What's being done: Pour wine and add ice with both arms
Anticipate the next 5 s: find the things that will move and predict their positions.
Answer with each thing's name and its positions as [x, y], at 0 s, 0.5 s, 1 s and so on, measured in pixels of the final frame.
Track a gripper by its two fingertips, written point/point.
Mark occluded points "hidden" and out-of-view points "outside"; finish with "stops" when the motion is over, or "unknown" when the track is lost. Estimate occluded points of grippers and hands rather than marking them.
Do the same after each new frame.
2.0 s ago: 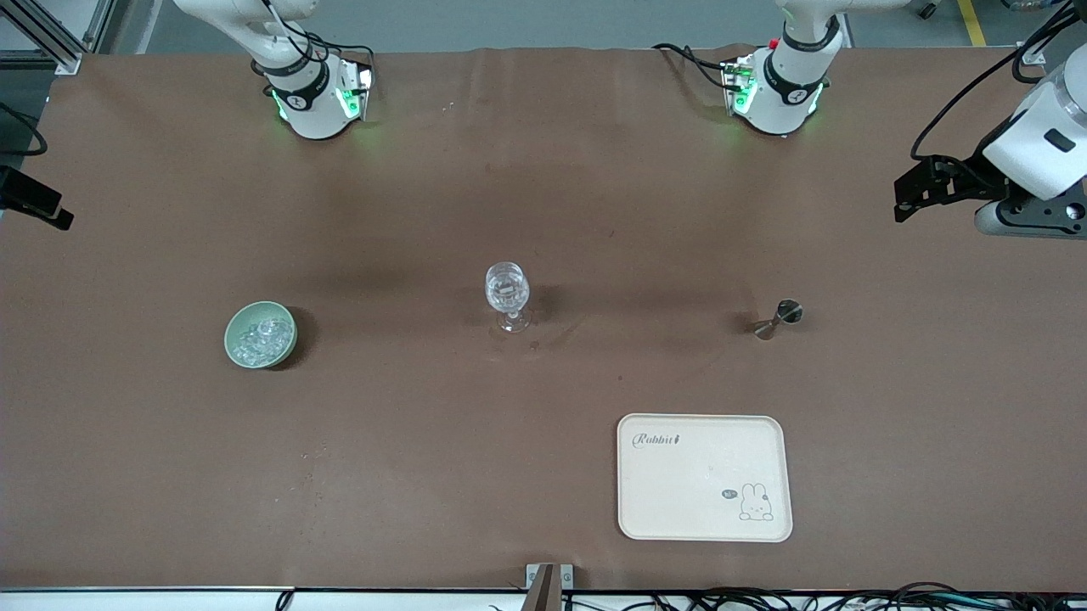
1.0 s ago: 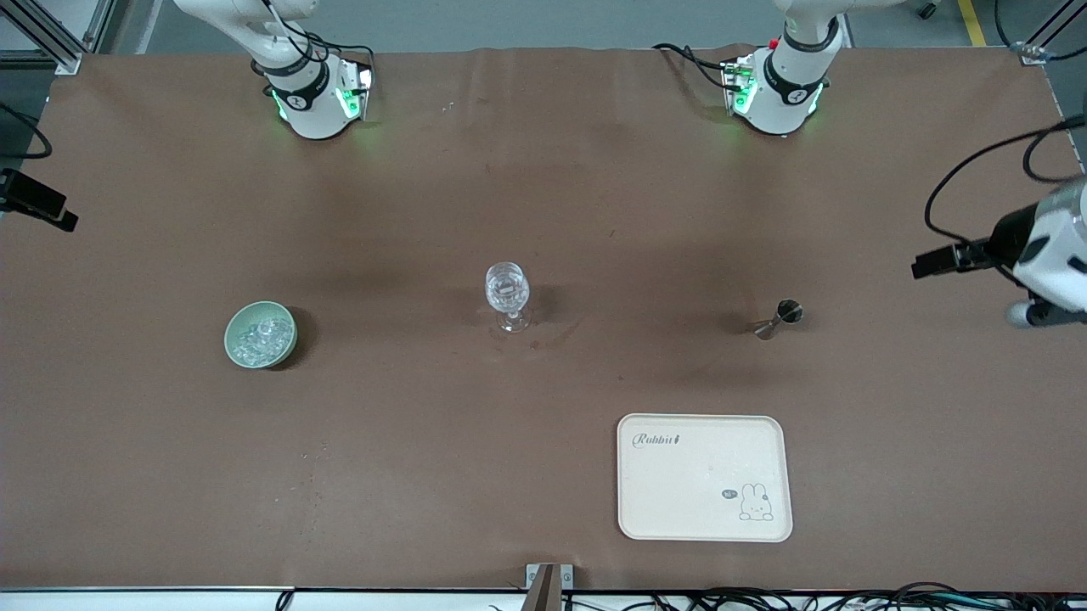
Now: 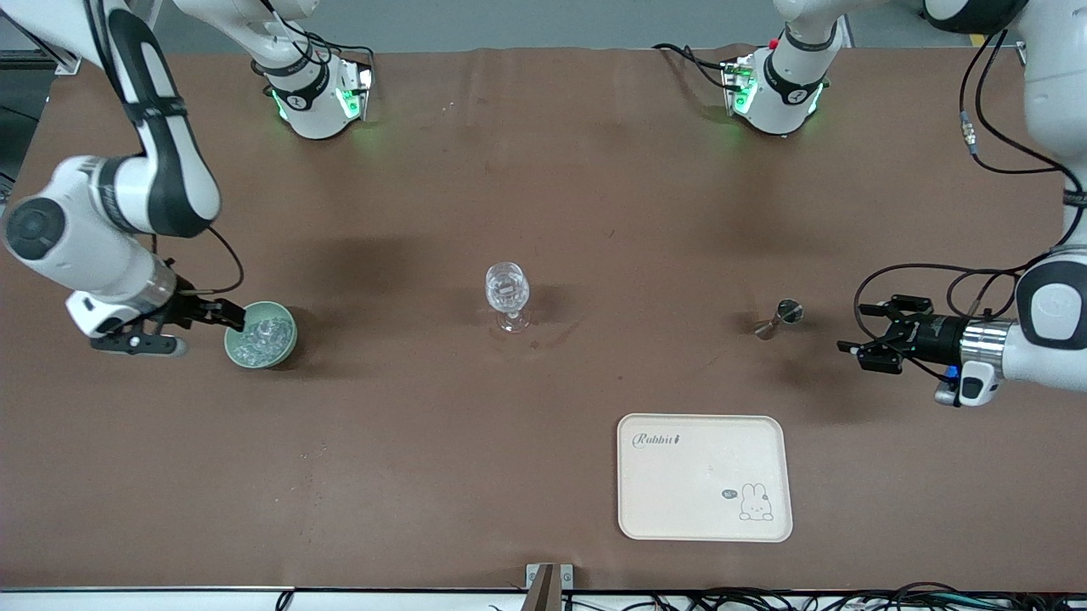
metal jigger: [778, 319] [778, 319] [778, 319] [778, 319] [778, 319] [777, 319] [773, 320] [768, 324] [743, 326] [675, 327] [612, 294]
clear ice cube: [272, 326] [272, 326] [272, 326] [272, 326] [269, 326] [255, 327] [196, 328] [88, 275] [37, 230] stops
robot's left gripper: [839, 345]/[859, 311] [806, 353]/[816, 321] [783, 342]/[791, 314] [773, 338]/[781, 313] [770, 333]/[776, 315] [770, 328]/[773, 319] [769, 329]/[771, 320] [764, 331]/[767, 323] [739, 336]/[743, 326] [672, 341]/[676, 330] [618, 309]/[622, 298]
robot's right gripper: [189, 324]/[238, 326] [231, 333]/[274, 334] [246, 326]/[276, 327] [250, 327]/[274, 327] [256, 327]/[268, 328] [249, 327]/[260, 327] [181, 329]/[194, 330] [67, 278]/[83, 280] [15, 223]/[33, 225] [26, 225]/[43, 227] [26, 225]/[43, 228]

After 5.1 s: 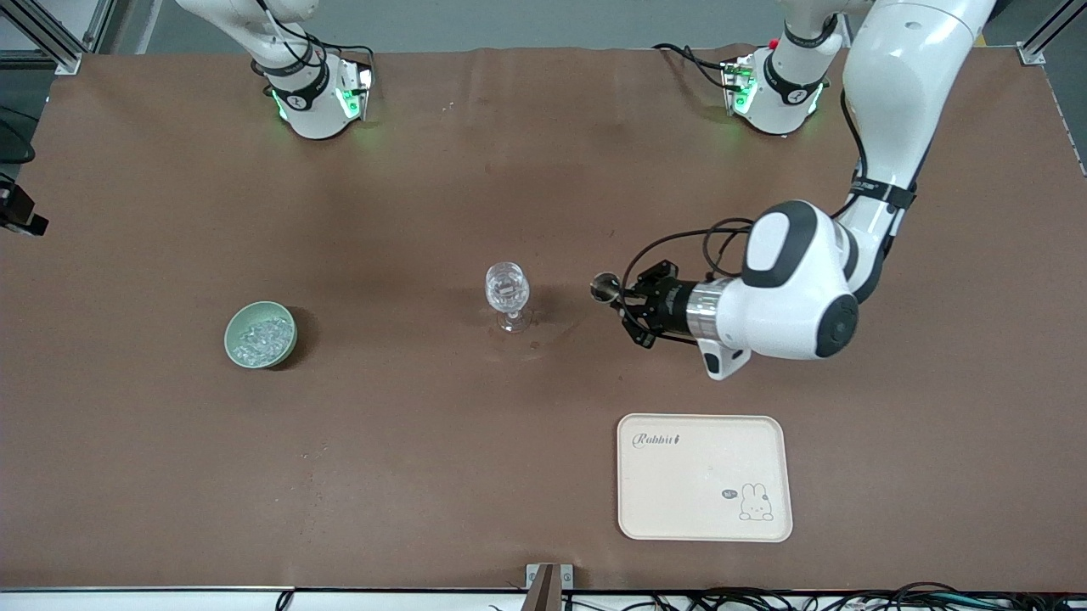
metal jigger: [605, 289] [562, 281] [535, 276] [534, 276] [536, 279] [539, 283] [540, 285] [540, 285] [539, 283] [601, 338] [650, 379]
clear ice cube: [43, 229] [43, 229] [43, 229] [44, 229] [44, 229] [44, 229] [44, 229] [44, 229] [47, 229] [87, 229] [216, 240]
robot's left gripper: [614, 306]/[618, 294] [571, 300]/[575, 289] [551, 293]/[554, 282] [545, 286]/[549, 275] [543, 289]/[546, 279] [543, 291]/[546, 280] [541, 290]/[545, 280] [541, 291]/[545, 281] [542, 291]/[544, 280] [602, 350]/[603, 337] [713, 424]/[711, 412]
robot's right gripper: [26, 225]/[43, 228] [26, 225]/[43, 228] [27, 225]/[44, 228] [27, 225]/[45, 228] [28, 226]/[45, 228] [28, 226]/[45, 228] [28, 226]/[45, 228] [28, 226]/[45, 228] [28, 225]/[46, 228] [64, 223]/[81, 225] [196, 219]/[213, 221]

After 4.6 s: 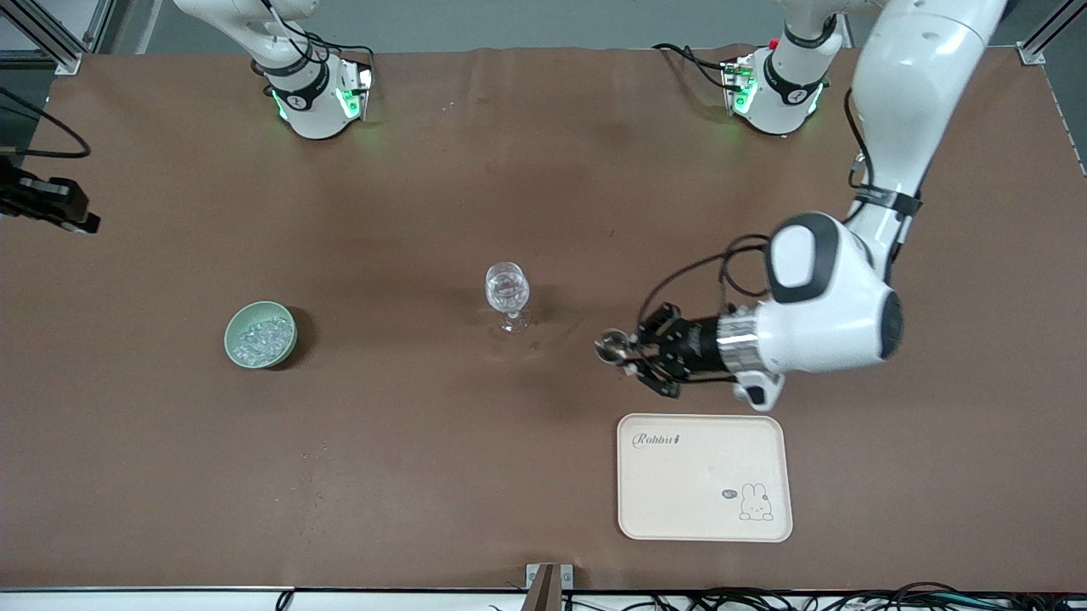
metal jigger: [611, 348] [659, 385] [706, 422] [741, 451] stops
clear ice cube: [93, 229] [242, 243] [390, 256] [504, 268] [520, 272] [529, 272] [530, 273] [521, 280] [513, 285] stops
robot's left gripper: [619, 363]/[619, 351] [725, 429]/[723, 417] [741, 454]/[737, 443] [740, 460]/[736, 449] [743, 466]/[735, 443] [760, 478]/[744, 430] [815, 441]/[822, 397] [859, 380]/[901, 353] [901, 318]/[969, 307] [903, 238]/[978, 230] [906, 204]/[978, 197]
robot's right gripper: [80, 224]/[97, 225] [227, 221]/[243, 224] [386, 257]/[400, 259] [473, 271]/[486, 275] [487, 270]/[500, 273] [494, 268]/[507, 272] [497, 267]/[510, 271] [494, 267]/[513, 272] [474, 269]/[513, 281] [308, 253]/[369, 274] [79, 236]/[151, 257]

